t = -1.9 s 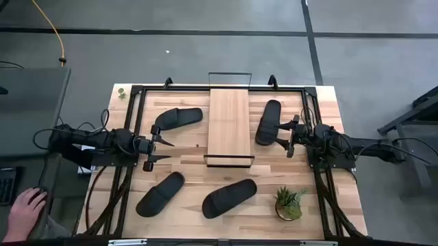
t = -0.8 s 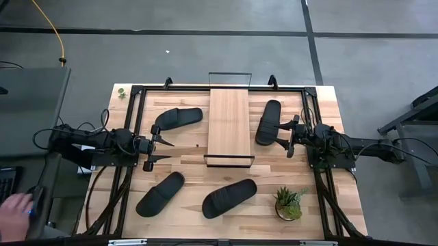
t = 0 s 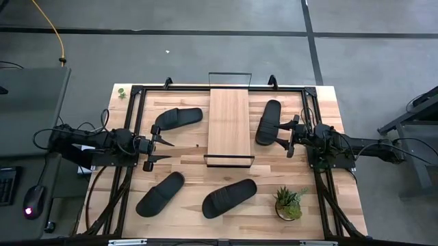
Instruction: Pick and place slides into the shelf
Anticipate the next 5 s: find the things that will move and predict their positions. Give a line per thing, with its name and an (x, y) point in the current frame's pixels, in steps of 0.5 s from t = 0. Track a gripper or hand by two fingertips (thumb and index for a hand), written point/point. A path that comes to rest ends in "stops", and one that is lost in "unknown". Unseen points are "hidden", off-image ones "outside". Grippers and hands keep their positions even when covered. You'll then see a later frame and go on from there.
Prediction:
robot's left gripper: (174, 147)/(172, 157) (174, 147)/(172, 157) (174, 147)/(172, 157) (174, 147)/(172, 157) (174, 147)/(172, 157) (174, 147)/(172, 157) (174, 147)/(172, 157) (174, 147)/(172, 157) (174, 147)/(172, 157) (171, 137)/(170, 147) (166, 123)/(166, 132)
robot's right gripper: (271, 137)/(273, 126) (271, 137)/(273, 126) (271, 137)/(273, 126) (271, 137)/(273, 126) (271, 137)/(273, 126) (271, 137)/(273, 126) (271, 137)/(273, 126) (271, 137)/(273, 126) (271, 135)/(273, 125) (271, 134)/(273, 126) (275, 127)/(278, 117)

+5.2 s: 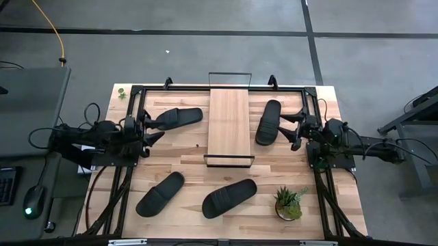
robot's right gripper: (276, 127)/(279, 116) (273, 128)/(277, 117) (267, 128)/(273, 117) (265, 134)/(269, 123) (266, 138)/(269, 128) (268, 135)/(271, 126) (270, 131)/(274, 122) (271, 129)/(276, 121) (272, 128)/(274, 125) (273, 126)/(273, 125) (273, 123)/(273, 123)

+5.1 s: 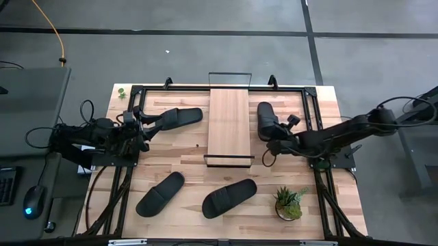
black slide sandal: (268, 122) (257, 126) (245, 132) (239, 141) (235, 148) (223, 151) (211, 153) stops
robot's left gripper: (162, 117)/(164, 125) (163, 118)/(165, 126) (167, 129)/(167, 139) (182, 139)/(180, 149) (190, 140)/(189, 150) (189, 137)/(188, 148) (189, 141)/(187, 151) (189, 141)/(187, 151) (188, 145)/(188, 148) stops
robot's right gripper: (273, 122)/(273, 122) (266, 123)/(266, 123) (253, 129)/(253, 129) (251, 134)/(251, 134) (246, 142)/(246, 142) (236, 145)/(236, 145) (222, 149)/(222, 149) (221, 149)/(221, 149) (221, 148)/(221, 148) (221, 146)/(221, 145) (224, 147)/(224, 141)

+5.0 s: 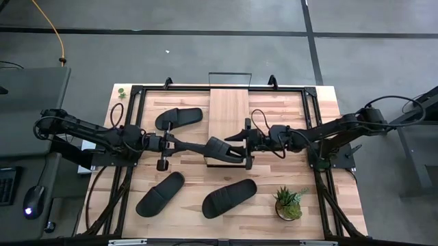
black slide sandal: (211, 150) (205, 123) (205, 117) (212, 108) (221, 100) (230, 97) (229, 97) (232, 102) stops
hand on the left: outside outside outside outside (162, 241)/(162, 234) (172, 235)/(174, 224) (172, 236)/(175, 226) (176, 239)/(178, 229) (178, 242)/(181, 232) (178, 243)/(180, 233) (177, 244)/(178, 234)
robot's left gripper: (189, 144)/(189, 146) (186, 130)/(186, 132) (188, 125)/(188, 128) (186, 113)/(186, 116) (202, 103)/(202, 106) (213, 99)/(213, 102) (213, 100)/(213, 103) (215, 105)/(214, 108) (216, 106)/(216, 109) (216, 107)/(216, 109) (217, 103)/(216, 107)
robot's right gripper: (224, 147)/(224, 141) (233, 145)/(233, 138) (233, 145)/(233, 138) (233, 145)/(233, 138) (233, 144)/(233, 137) (234, 139)/(235, 132) (244, 120)/(248, 113) (252, 113)/(259, 102) (255, 113)/(262, 103) (255, 113)/(259, 107) (256, 111)/(257, 110)

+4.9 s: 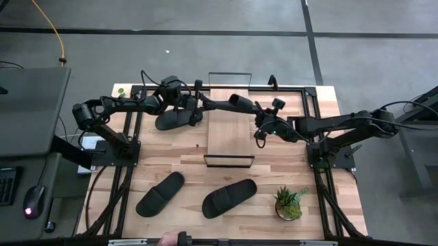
black slide sandal: (233, 105) (233, 105) (235, 101) (237, 100) (242, 87) (240, 87) (233, 91) (232, 91) (232, 90) (231, 91) (230, 95)
robot's left gripper: (217, 104)/(216, 108) (216, 104)/(216, 108) (213, 97)/(213, 104) (211, 103)/(209, 113) (198, 108)/(196, 118) (195, 107)/(195, 117) (195, 105)/(195, 114) stops
robot's right gripper: (256, 111)/(257, 109) (257, 109)/(258, 109) (260, 106)/(261, 105) (262, 101)/(263, 101) (264, 98)/(265, 98) (262, 97)/(262, 97) (254, 97)/(254, 97) (254, 94)/(254, 94) (254, 93)/(254, 93) (250, 96)/(251, 93) (251, 97)/(253, 91)

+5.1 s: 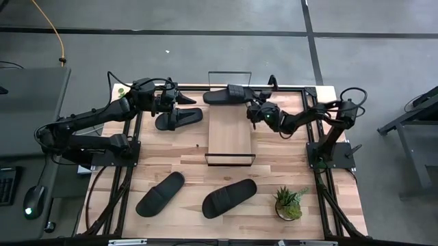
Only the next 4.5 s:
robot's right gripper: (250, 100)/(252, 94) (252, 103)/(254, 97) (254, 106)/(258, 96) (250, 110)/(254, 99) (240, 110)/(244, 99) (235, 107)/(239, 95) (237, 101)/(242, 91) (233, 105)/(238, 94) (237, 99)/(243, 88) (241, 103)/(249, 91)

